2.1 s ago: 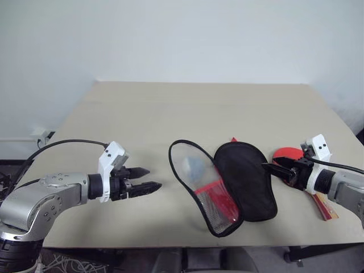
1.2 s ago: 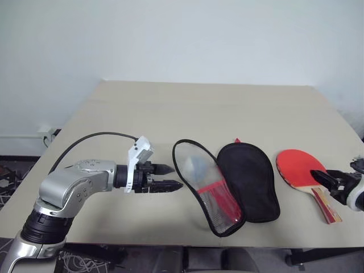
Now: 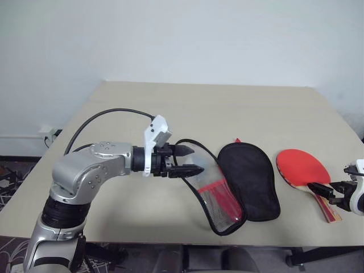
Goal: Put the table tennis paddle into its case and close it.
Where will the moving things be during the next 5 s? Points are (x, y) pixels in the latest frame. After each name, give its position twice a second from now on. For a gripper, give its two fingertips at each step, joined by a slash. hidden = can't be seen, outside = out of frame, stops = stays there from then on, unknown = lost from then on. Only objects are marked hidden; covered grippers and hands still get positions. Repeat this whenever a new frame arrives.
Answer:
red table tennis paddle: (307, 179) (307, 179) (307, 179) (309, 178) (296, 168) (270, 146) (261, 155) (257, 163) (255, 169) (258, 168) (262, 167)
red and black paddle case: (229, 184) (229, 184) (229, 184) (229, 184) (227, 183) (230, 184) (231, 184) (232, 183) (233, 182) (236, 180) (242, 176)
blue and white plush zipper charm: (195, 168) (195, 168) (195, 168) (195, 168) (195, 168) (197, 168) (198, 167) (199, 166) (200, 165) (204, 163) (208, 162)
left gripper: (195, 151)/(204, 169) (207, 150)/(217, 168) (218, 145)/(230, 163) (222, 148)/(235, 164) (218, 147)/(230, 163) (211, 139)/(224, 154) (211, 139)/(223, 153) (211, 139)/(224, 153) (212, 139)/(225, 154) stops
right gripper: (307, 184)/(329, 184) (306, 189)/(328, 188) (304, 192)/(325, 191) (311, 195)/(322, 193) (302, 185)/(312, 184) (277, 164)/(287, 162) (268, 172)/(278, 169) (265, 179)/(274, 176) (263, 184)/(272, 181) (264, 182)/(273, 179) (265, 182)/(276, 179)

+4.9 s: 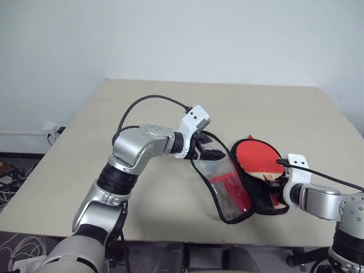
red and black paddle case: (241, 177) (243, 176) (243, 176) (243, 176) (244, 176) (250, 175) (261, 173) (265, 173) (264, 173) (263, 173) (261, 172)
left gripper: (213, 140)/(226, 155) (211, 139)/(224, 154) (209, 137)/(222, 153) (187, 141)/(196, 153) (186, 157)/(190, 164) (211, 155)/(213, 161) (236, 148)/(238, 152) (244, 140)/(247, 144) (219, 130)/(224, 133) (201, 130)/(204, 133) (203, 133)/(207, 135)
right gripper: (265, 182)/(275, 179) (265, 169)/(279, 167) (264, 152)/(282, 152) (265, 148)/(283, 148) (268, 126)/(286, 128) (289, 109)/(307, 115) (304, 97)/(320, 107) (299, 99)/(315, 108) (256, 139)/(273, 140) (245, 145)/(261, 144) (248, 148)/(259, 146)

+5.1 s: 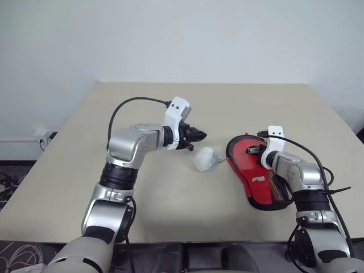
blue and white plush zipper charm: (206, 159) (206, 157) (206, 153) (208, 146) (209, 139) (213, 130) (214, 124) (215, 121) (220, 120) (225, 119) (227, 119)
left gripper: (204, 133)/(207, 135) (201, 140)/(205, 145) (202, 149)/(207, 155) (203, 148)/(207, 150) (204, 138)/(207, 141) (207, 129)/(210, 131) (209, 123)/(211, 125) (209, 120)/(211, 123) (214, 119)/(216, 122) (219, 118)/(222, 120) (220, 118)/(226, 121)
right gripper: (249, 149)/(259, 147) (248, 148)/(258, 146) (247, 148)/(256, 145) (246, 148)/(255, 145) (245, 148)/(254, 146) (243, 149)/(252, 146) (241, 150)/(250, 148) (240, 151)/(249, 149) (238, 153)/(247, 151) (237, 155)/(245, 153) (236, 156)/(244, 154)

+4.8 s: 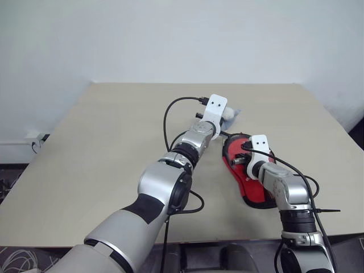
red table tennis paddle: (253, 164) (253, 165) (253, 165) (253, 165) (255, 166) (259, 167) stops
red and black paddle case: (254, 170) (254, 171) (254, 172) (254, 172) (256, 172) (260, 173) stops
blue and white plush zipper charm: (227, 119) hidden hidden (207, 129) (209, 130) (212, 130) stops
left gripper: (221, 118)/(224, 120) (218, 117)/(229, 122) (216, 117)/(234, 123) (212, 115)/(227, 122) (200, 117)/(212, 124) (212, 140)/(215, 143) (233, 147)/(237, 151) (237, 151)/(241, 155) (240, 156)/(246, 158) (241, 159)/(246, 161) (238, 159)/(242, 160)
right gripper: (236, 156)/(245, 154) (236, 157)/(244, 154) (235, 158)/(244, 155) (235, 156)/(243, 154) (235, 153)/(243, 151) (238, 151)/(247, 148) (265, 134)/(273, 133) (264, 142)/(271, 140) (267, 140)/(274, 139) (266, 143)/(272, 141) (266, 143)/(273, 142)

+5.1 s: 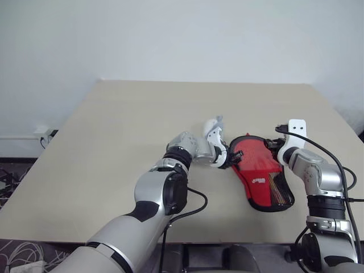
red table tennis paddle: (260, 167) (260, 167) (260, 167) (260, 167) (260, 167) (260, 167) (260, 167) (261, 167) (260, 168) (253, 171) (236, 173)
red and black paddle case: (262, 173) (261, 173) (261, 173) (261, 173) (261, 173) (261, 173) (261, 173) (262, 173) (261, 174) (255, 177) (238, 180)
blue and white plush zipper charm: (213, 129) (213, 129) (213, 129) (213, 129) (213, 129) (213, 129) (213, 129) (213, 129) (214, 129) (212, 131) (205, 135)
left gripper: (238, 159)/(241, 160) (237, 159)/(241, 160) (237, 159)/(240, 160) (235, 159)/(238, 160) (231, 158)/(233, 159) (235, 159)/(243, 156) (236, 159)/(243, 157) (235, 159)/(238, 159) (233, 162)/(236, 162) (226, 168)/(229, 168) (209, 173)/(212, 173)

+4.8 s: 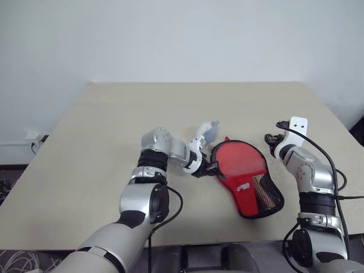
red table tennis paddle: (244, 172) (225, 175) (219, 178) (212, 180) (208, 182) (209, 182) (210, 182) (211, 182) (213, 182) stops
red and black paddle case: (246, 179) (226, 182) (220, 185) (213, 188) (208, 191) (209, 189) (210, 189) (212, 189) (214, 189) stops
blue and white plush zipper charm: (208, 133) (201, 137) (193, 139) (185, 140) (179, 142) (178, 142) (178, 141) (178, 141) (180, 141) stops
left gripper: (217, 171)/(220, 171) (197, 175)/(200, 175) (190, 177)/(193, 177) (183, 180)/(186, 180) (177, 182)/(180, 182) (178, 179)/(184, 179) (187, 173)/(193, 175) (197, 166)/(202, 170) (205, 169)/(210, 172) stops
right gripper: (266, 138)/(273, 136) (265, 138)/(272, 137) (263, 138)/(270, 137) (261, 139)/(268, 137) (259, 139)/(266, 138) (258, 139)/(265, 138) (252, 135)/(260, 134) (245, 131)/(253, 130) (245, 127)/(252, 125) (245, 125)/(252, 123) (227, 121)/(232, 119)

